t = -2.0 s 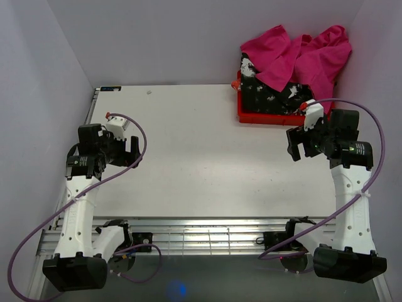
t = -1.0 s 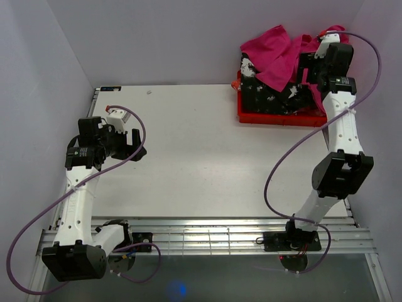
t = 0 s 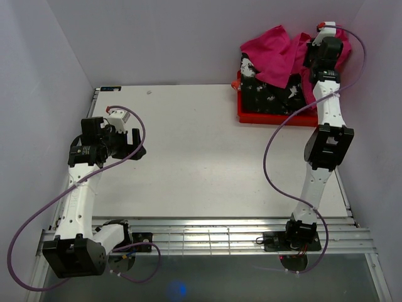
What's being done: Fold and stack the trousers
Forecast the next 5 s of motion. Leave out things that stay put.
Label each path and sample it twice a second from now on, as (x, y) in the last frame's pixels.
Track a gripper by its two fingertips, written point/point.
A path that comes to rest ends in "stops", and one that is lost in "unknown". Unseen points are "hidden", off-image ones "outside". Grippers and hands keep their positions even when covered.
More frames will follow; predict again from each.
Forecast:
pink trousers: (297, 59) (253, 37) (206, 107) (226, 137) (244, 148) (248, 152) (249, 151) (237, 131) (234, 144) (233, 161) (236, 160)
robot's left gripper: (126, 148)/(145, 151) (122, 141)/(142, 142) (102, 120)/(124, 116) (136, 113)/(151, 112) (197, 126)/(211, 126) (222, 125)/(234, 126) (236, 126)/(248, 127) (201, 117)/(201, 117) (149, 112)/(149, 112) (150, 139)/(167, 139) (144, 160)/(154, 171)
robot's right gripper: (307, 53)/(308, 53) outside (187, 64)/(188, 63) (221, 140)/(222, 139) (271, 159)/(272, 158) (279, 162)/(280, 161) (280, 161)/(281, 160) (281, 150)/(282, 150) (285, 125)/(286, 124) (296, 137)/(297, 136) (296, 134)/(297, 133)

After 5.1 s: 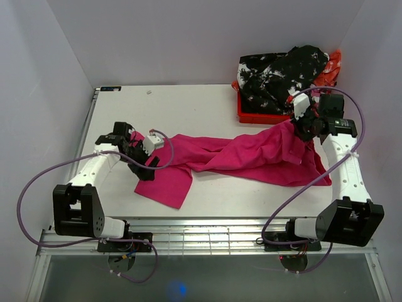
pink trousers: (237, 160) (237, 159) (237, 159) (248, 157) (242, 168) (240, 176) (237, 178) (237, 178) (237, 177) (233, 175) (231, 175)
robot's left gripper: (145, 166)/(154, 178) (159, 188)/(162, 205) (161, 189)/(161, 189) (119, 139)/(119, 139) (95, 164)/(95, 164) (116, 182)/(117, 185) (111, 140)/(119, 151) (163, 157)/(167, 170) (167, 163)/(168, 169) (159, 154)/(159, 154) (157, 161)/(157, 161)
robot's right gripper: (296, 133)/(297, 132) (295, 135)/(296, 134) (296, 136)/(297, 136) (310, 133)/(311, 133) (315, 139)/(316, 138) (315, 150)/(316, 150) (314, 152)/(315, 151) (311, 152)/(312, 152) stops

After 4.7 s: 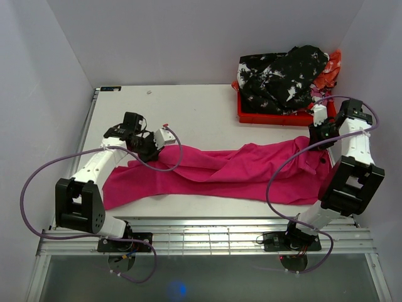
pink trousers: (231, 174) (231, 176) (230, 176) (230, 176) (230, 176) (223, 178) (213, 180) stops
robot's left gripper: (157, 158)/(157, 159) (157, 154)/(159, 156) (154, 145)/(162, 150) (130, 166)/(140, 167) (121, 177)/(127, 177) (114, 178)/(114, 178) (101, 169)/(107, 174) (151, 142)/(156, 155) (186, 143)/(187, 156) (186, 146)/(189, 158) (182, 149)/(185, 160)
robot's right gripper: (310, 149)/(311, 148) (308, 155)/(310, 154) (287, 142)/(298, 131) (211, 171)/(210, 158) (196, 179)/(195, 173) (213, 147)/(213, 147) (210, 155)/(210, 155) (254, 134)/(260, 124) (299, 168)/(303, 160) (291, 175)/(293, 166) (291, 172)/(292, 168)

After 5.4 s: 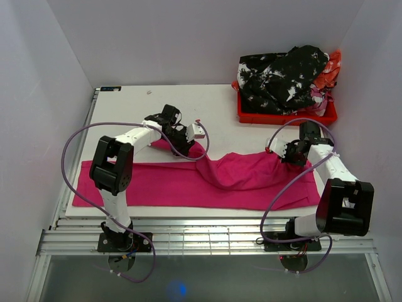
robot's left gripper: (187, 151)/(188, 155) (170, 143)/(170, 143) (165, 122)/(165, 122) (148, 122)/(161, 124) (125, 175)/(138, 179) (124, 188)/(134, 196) (124, 144)/(139, 150) (137, 146)/(138, 147) (157, 121)/(157, 121) (174, 117)/(174, 117) (173, 111)/(173, 111)
robot's right gripper: (292, 161)/(292, 161) (304, 152)/(304, 152) (305, 147)/(305, 147) (307, 139)/(321, 129) (292, 196)/(299, 187) (304, 205)/(309, 195) (284, 150)/(291, 138) (253, 147)/(258, 133) (234, 132)/(243, 111) (202, 136)/(210, 116) (186, 148)/(193, 129)

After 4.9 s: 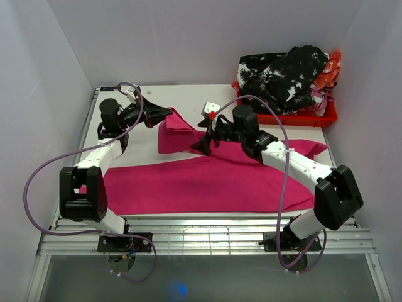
robot's left gripper: (173, 111)/(173, 111) (163, 109)/(163, 109) (136, 98)/(146, 106) (156, 132)/(162, 156) (183, 148)/(181, 168) (185, 149)/(185, 149) (161, 105)/(161, 105) (101, 117)/(101, 117) (107, 130)/(122, 123) (132, 130)/(145, 136) (156, 167)/(164, 177)
robot's right gripper: (190, 145)/(197, 126) (187, 141)/(187, 141) (189, 127)/(189, 127) (189, 149)/(189, 149) (182, 162)/(182, 161) (200, 150)/(201, 134) (279, 164)/(281, 162) (294, 179)/(295, 177) (295, 183)/(303, 173) (295, 176)/(303, 161) (304, 171)/(310, 157)

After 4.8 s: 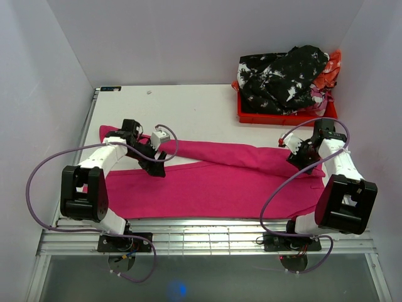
pink trousers: (207, 182) (207, 182) (211, 177) (212, 176) (212, 176) (211, 176) (210, 177) (211, 178) (213, 177) stops
robot's left gripper: (157, 165)/(165, 175) (159, 173)/(165, 183) (160, 177)/(163, 185) (159, 155)/(167, 164) (128, 144)/(137, 152) (130, 124)/(141, 129) (125, 132)/(137, 137) (111, 129)/(122, 137) (118, 147)/(125, 155) (116, 145)/(121, 152) (119, 150)/(119, 150)
robot's right gripper: (301, 171)/(307, 161) (309, 167)/(310, 164) (311, 127)/(314, 124) (302, 131)/(311, 121) (281, 168)/(286, 159) (285, 173)/(289, 163) (289, 172)/(294, 162) (251, 152)/(252, 141) (243, 153)/(243, 151) (240, 138)/(240, 137) (242, 139)/(242, 139)

